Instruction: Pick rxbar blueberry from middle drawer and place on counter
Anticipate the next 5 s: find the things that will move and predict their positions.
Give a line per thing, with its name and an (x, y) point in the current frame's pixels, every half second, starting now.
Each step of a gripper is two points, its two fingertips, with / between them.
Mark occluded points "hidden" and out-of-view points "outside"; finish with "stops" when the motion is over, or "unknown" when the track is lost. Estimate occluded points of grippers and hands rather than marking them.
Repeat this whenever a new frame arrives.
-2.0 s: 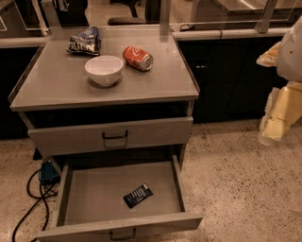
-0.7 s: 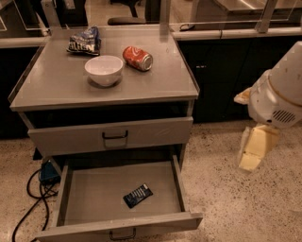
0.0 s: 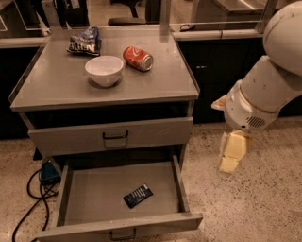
robot gripper: (225, 173)/(212, 106) (226, 186)/(216, 118) (210, 187)/(206, 125) (180, 172)/(178, 117) (173, 168)/(172, 113) (168, 175)/(168, 120) (157, 194)/(158, 139) (150, 198)/(150, 147) (146, 198)/(147, 149) (140, 199)/(142, 153) (136, 204)/(140, 159)

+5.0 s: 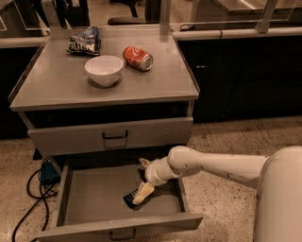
robot gripper: (136, 204)/(140, 159) (138, 205)/(141, 161) (140, 208)/(143, 164) (141, 210)/(145, 166) (144, 211)/(149, 168) (143, 212)/(147, 169) (143, 213)/(144, 172) stops

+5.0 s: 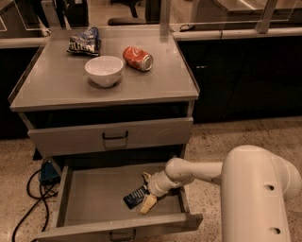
blue rxbar snack bar: (138, 197) (138, 197) (138, 197) (137, 194) (133, 189) (122, 182) (116, 179) (115, 179) (111, 178) (109, 176) (109, 162)
robot gripper: (143, 213)/(143, 173) (141, 212)/(142, 175) (140, 210)/(141, 176) (136, 201)/(137, 181) (132, 194)/(133, 179) (120, 188)/(121, 172) (113, 186)/(115, 169) (113, 186)/(114, 168) (109, 185)/(110, 166) (106, 184)/(107, 164) (107, 170)/(108, 151)

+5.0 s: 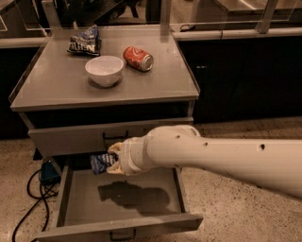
blue rxbar snack bar: (109, 162) (119, 113) (119, 87) (119, 77) (122, 64) (125, 51) (142, 44) (169, 43) (171, 64) (158, 85) (158, 89)
robot gripper: (107, 170)/(108, 151) (115, 121)/(117, 101) (116, 95)/(118, 74) (116, 84)/(118, 65) (120, 71)/(121, 56) (125, 57)/(124, 47) (141, 50)/(139, 40) (168, 48)/(165, 38) (170, 69)/(168, 58) (158, 90)/(156, 79) (159, 93)/(157, 81)

